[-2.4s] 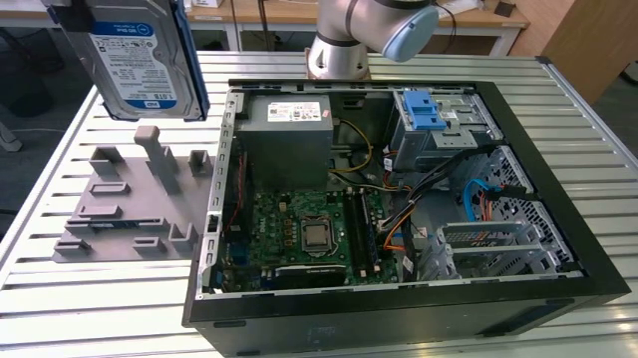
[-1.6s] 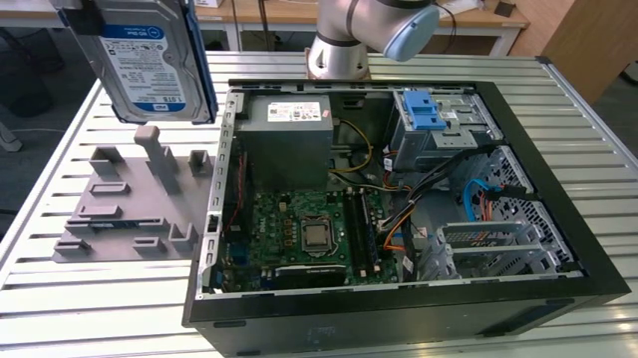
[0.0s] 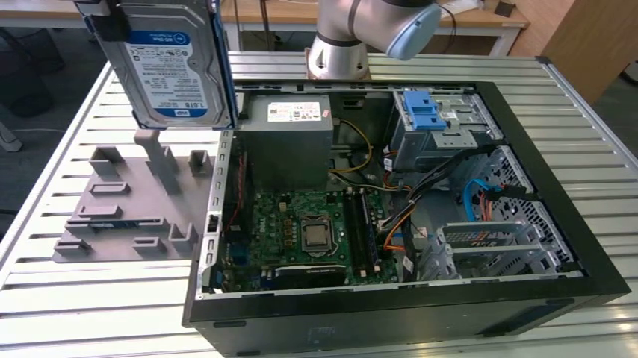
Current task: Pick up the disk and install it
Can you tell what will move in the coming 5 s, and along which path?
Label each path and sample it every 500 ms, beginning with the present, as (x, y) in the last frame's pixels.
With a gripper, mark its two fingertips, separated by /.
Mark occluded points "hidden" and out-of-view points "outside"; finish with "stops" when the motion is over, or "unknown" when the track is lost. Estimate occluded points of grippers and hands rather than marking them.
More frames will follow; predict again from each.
hard drive in blue caddy: (171, 64) (177, 65) (184, 67) (192, 69) (200, 70) (209, 72) (217, 73) (225, 73) (230, 74) (235, 75) (241, 76)
black two-finger gripper: (117, 40)/(124, 33) (123, 42)/(130, 35) (132, 44)/(138, 37) (141, 47)/(147, 40) (149, 48)/(155, 41) (158, 50)/(164, 43) (167, 51)/(173, 44) (176, 52)/(181, 46) (182, 53)/(187, 46) (188, 54)/(193, 47) (194, 55)/(199, 48)

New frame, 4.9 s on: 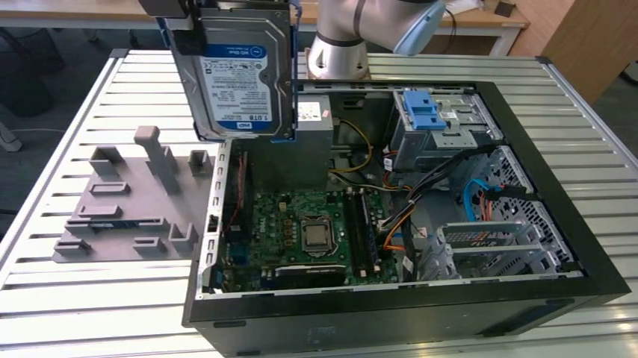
hard drive in blue caddy: (239, 76) (247, 76) (254, 76) (263, 77) (272, 78) (279, 79) (286, 81) (294, 82) (303, 82) (312, 83) (320, 84)
black two-finger gripper: (192, 55)/(197, 48) (200, 55)/(205, 48) (208, 56)/(212, 49) (218, 57)/(222, 50) (228, 58)/(231, 51) (234, 59)/(237, 52) (242, 60)/(245, 53) (251, 61)/(254, 54) (262, 62)/(264, 55) (272, 63)/(274, 56) (282, 64)/(283, 57)

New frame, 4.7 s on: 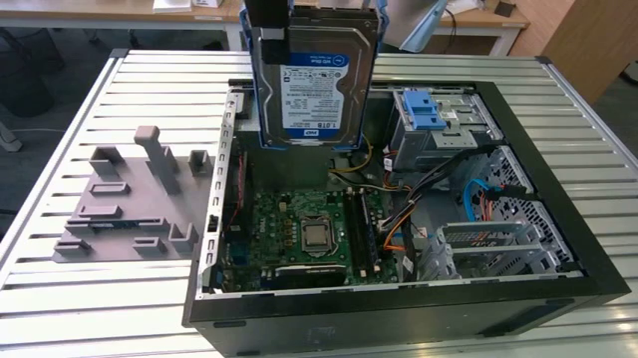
hard drive in blue caddy: (315, 84) (324, 84) (332, 85) (342, 86) (354, 87) (366, 88) (376, 89) (386, 91) (395, 93) (399, 101) (404, 110)
black two-finger gripper: (276, 64)/(278, 57) (285, 65)/(287, 58) (294, 66)/(295, 59) (306, 68)/(306, 61) (319, 69)/(319, 62) (333, 70)/(333, 63) (345, 71)/(344, 64) (357, 73)/(355, 66) (368, 75)/(366, 68) (371, 84)/(369, 77) (374, 93)/(372, 86)

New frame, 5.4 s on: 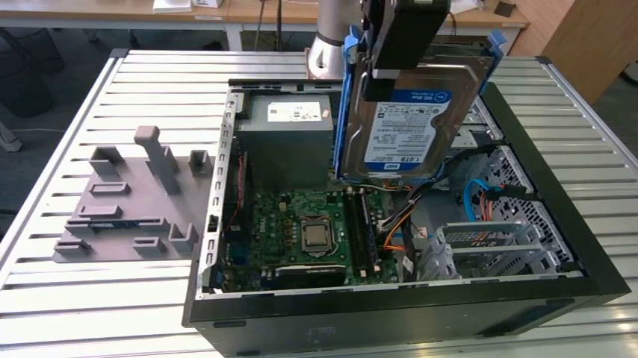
hard drive in blue caddy: (408, 116) (412, 125) (419, 133) (429, 139) (444, 140) (454, 143) (461, 145) (463, 153) (468, 159) (476, 164) (488, 167)
black two-finger gripper: (377, 100)/(375, 92) (380, 110)/(378, 102) (387, 119)/(385, 112) (399, 127)/(396, 119) (417, 129)/(413, 121) (429, 132)/(425, 124) (438, 135)/(434, 127) (439, 144)/(435, 136) (444, 151)/(440, 142) (454, 156)/(449, 147) (469, 160)/(464, 151)

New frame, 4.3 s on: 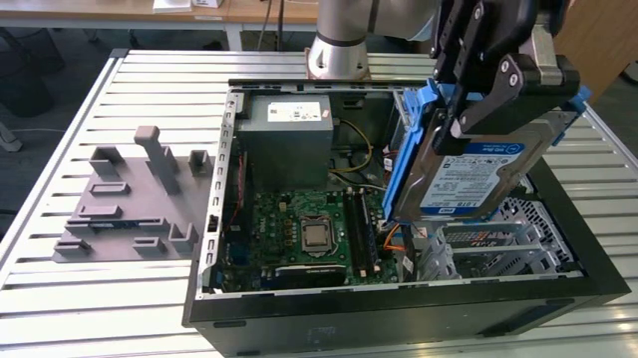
hard drive in blue caddy: (471, 162) (483, 166) (491, 169) (494, 172) (496, 175) (499, 177) (501, 180) (504, 181) (506, 183) (509, 185) (512, 186)
black two-finger gripper: (448, 154)/(444, 145) (463, 158)/(458, 150) (473, 162)/(468, 153) (476, 166)/(471, 157) (479, 169)/(474, 160) (482, 172)/(477, 163) (485, 175)/(480, 166) (488, 177)/(483, 168) (491, 179)/(485, 170) (495, 181)/(489, 172) (498, 182)/(492, 173)

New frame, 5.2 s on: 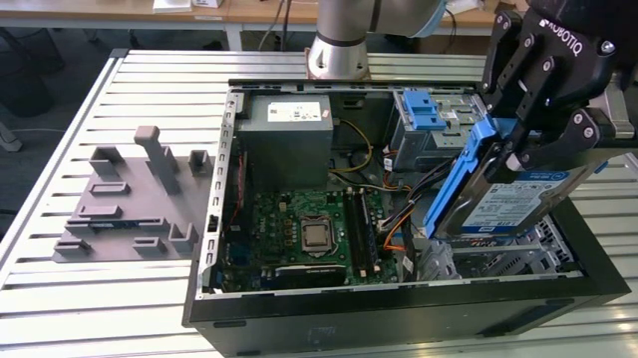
hard drive in blue caddy: (513, 186) (515, 187) (516, 188) (519, 189) (521, 190) (524, 190) (526, 191) (529, 192) stops
black two-finger gripper: (499, 183)/(493, 174) (501, 184)/(495, 175) (504, 185)/(498, 176) (507, 186)/(501, 177) (510, 187)/(504, 178) (513, 188)/(507, 179) (517, 188)/(511, 179) (520, 189)/(513, 180) (522, 188)/(515, 179) stops

